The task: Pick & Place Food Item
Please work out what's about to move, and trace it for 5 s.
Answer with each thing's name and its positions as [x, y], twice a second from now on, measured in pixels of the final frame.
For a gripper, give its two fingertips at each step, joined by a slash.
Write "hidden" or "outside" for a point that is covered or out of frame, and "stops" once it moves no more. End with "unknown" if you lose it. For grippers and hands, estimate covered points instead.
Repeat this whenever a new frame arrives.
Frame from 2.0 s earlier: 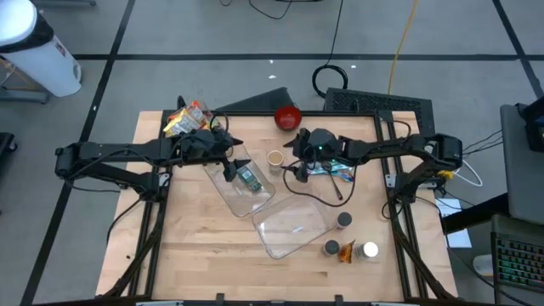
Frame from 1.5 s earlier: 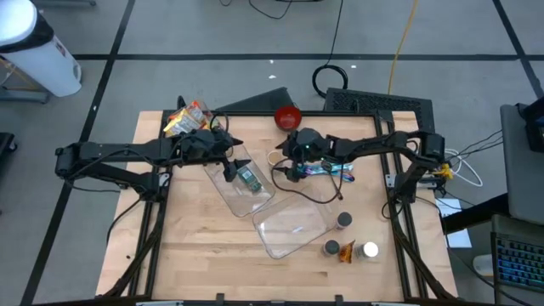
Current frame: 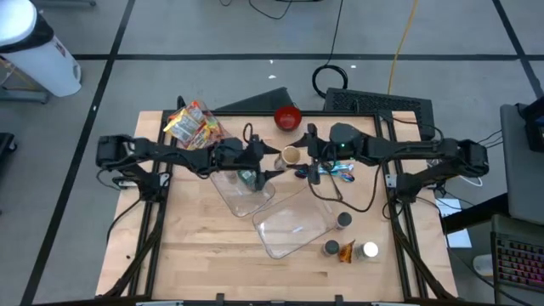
tan-capped spice jar: [287, 158] [286, 161] [288, 157] [288, 156] [290, 159] [297, 159] [294, 162] [290, 165] [287, 167] [266, 164] [248, 167]
robot's left gripper: [280, 152]/[283, 171] [286, 158]/[288, 174] [288, 155]/[291, 170] [292, 154]/[292, 170] [293, 157]/[293, 173] [279, 155]/[282, 174] [275, 147]/[278, 166] [285, 154]/[287, 175] [289, 156]/[289, 173] [277, 148]/[280, 165] [241, 165]/[246, 179]
robot's right gripper: [287, 165]/[287, 149] [286, 168]/[285, 152] [296, 168]/[296, 148] [299, 166]/[299, 147] [279, 169]/[279, 150] [287, 169]/[287, 154] [283, 176]/[282, 161] [279, 177]/[279, 162] [280, 178]/[279, 164] [290, 182]/[290, 161] [301, 177]/[300, 157]

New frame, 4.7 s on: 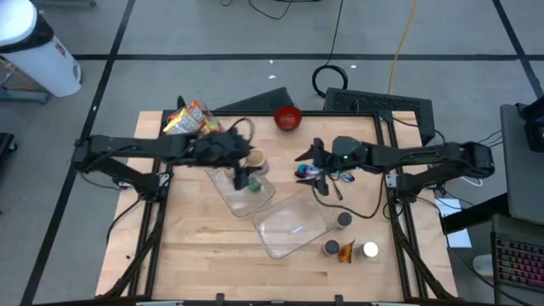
tan-capped spice jar: [258, 162] [241, 169] [228, 175] [227, 176] [226, 177] [235, 182] stops
robot's left gripper: [259, 150]/[263, 166] [235, 171]/[240, 184] [227, 169]/[233, 181] [223, 168]/[230, 180] [223, 168]/[232, 181] [229, 155]/[238, 173] [226, 154]/[236, 172] [227, 169]/[233, 188] [229, 165]/[235, 183] [240, 152]/[247, 172] [243, 150]/[251, 169]
robot's right gripper: [297, 180]/[296, 160] [302, 177]/[301, 156] [302, 176]/[301, 156] [302, 176]/[301, 156] [302, 177]/[301, 157] [317, 183]/[314, 164] [326, 195]/[320, 174] [318, 196]/[312, 175] [316, 191]/[312, 171] [344, 216]/[338, 197] [356, 224]/[355, 206]

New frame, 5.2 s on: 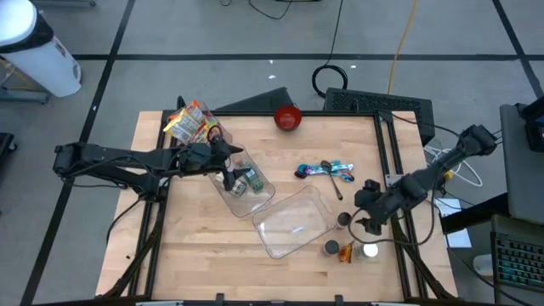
gray-capped spice jar: [343, 221] [343, 221] [343, 222] [342, 221] [343, 213] [342, 199] [324, 176] [301, 172] [283, 168] [283, 168] [271, 161]
robot's left gripper: [243, 150]/[251, 168] [243, 150]/[251, 168] [243, 149]/[251, 168] [243, 149]/[251, 168] [243, 149]/[251, 168] [244, 149]/[251, 167] [250, 139]/[258, 159] [276, 142]/[280, 165] [285, 155]/[286, 178] [286, 158]/[288, 173] [279, 153]/[281, 166]
robot's right gripper: [356, 222]/[357, 204] [348, 231]/[346, 215] [347, 231]/[342, 215] [343, 228]/[340, 215] [342, 225]/[340, 218] [343, 204]/[343, 197] [318, 179]/[319, 171] [287, 175]/[287, 167] [280, 173]/[281, 165] [281, 174]/[282, 166] [284, 173]/[285, 162]

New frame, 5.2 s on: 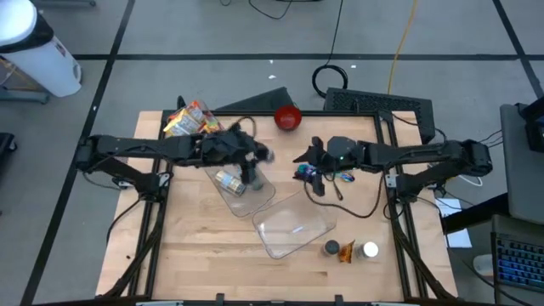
gray-capped spice jar: [264, 156] [225, 161] [219, 163] [219, 163] [220, 164] stops
robot's left gripper: [263, 147]/[267, 159] [229, 152]/[236, 161] [219, 154]/[227, 161] [218, 157]/[227, 165] [219, 159]/[229, 168] [220, 156]/[228, 165] [217, 150]/[225, 160] [218, 149]/[226, 158] [218, 149]/[226, 158] [220, 147]/[228, 155] [220, 144]/[228, 153]
robot's right gripper: [294, 176]/[294, 162] [299, 176]/[299, 160] [299, 176]/[299, 160] [299, 176]/[299, 160] [299, 176]/[299, 160] [298, 176]/[299, 160] [308, 180]/[305, 163] [337, 206]/[322, 190] [346, 237]/[342, 216] [367, 253]/[369, 235] [367, 254]/[371, 236]

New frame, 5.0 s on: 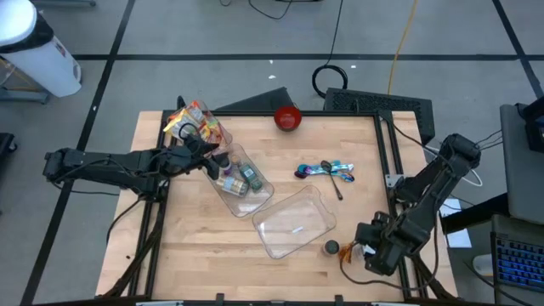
white-capped spice jar: [366, 251] [368, 250] [371, 244] [361, 206] [326, 175] [295, 159] [281, 158] [274, 154] [267, 150] [265, 148] [279, 155]
robot's left gripper: [220, 144]/[228, 153] [219, 144]/[228, 153] [220, 144]/[228, 153] [220, 144]/[228, 153] [231, 142]/[239, 152] [261, 143]/[267, 164] [274, 147]/[277, 168] [273, 149]/[277, 166] [276, 151]/[279, 163] [268, 146]/[267, 158] [287, 155]/[285, 167]
robot's right gripper: [367, 254]/[371, 236] [372, 251]/[375, 240] [375, 247]/[377, 236] [370, 211]/[374, 201] [336, 178]/[340, 167] [300, 163]/[304, 152] [288, 163]/[291, 151] [286, 165]/[288, 153] [293, 168]/[295, 151] [306, 157]/[311, 141] [292, 164]/[294, 147]

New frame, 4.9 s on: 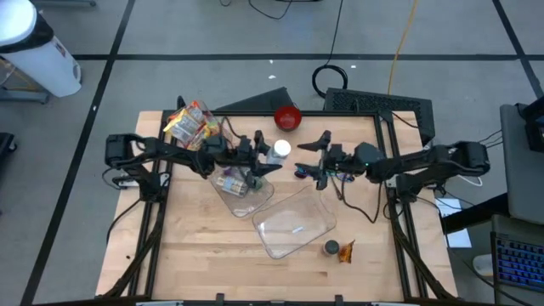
white-capped spice jar: [278, 154] [282, 159] [285, 159] [287, 158] [288, 160] [288, 163] [288, 165] [288, 165] [287, 166] [279, 163] [258, 162]
robot's left gripper: [283, 153]/[281, 165] [290, 160]/[287, 172] [290, 162]/[287, 174] [291, 159]/[290, 171] [290, 160]/[288, 176] [269, 141]/[271, 162] [283, 145]/[283, 166] [290, 151]/[290, 170] [291, 156]/[291, 169] [288, 156]/[288, 168] [262, 151]/[264, 163]
robot's right gripper: [296, 163]/[298, 147] [286, 168]/[286, 148] [287, 172]/[285, 152] [280, 165]/[280, 148] [283, 163]/[284, 152] [287, 171]/[288, 160] [284, 173]/[285, 163] [284, 173]/[285, 163] [284, 174]/[285, 164] [284, 174]/[285, 164] [293, 175]/[294, 157]

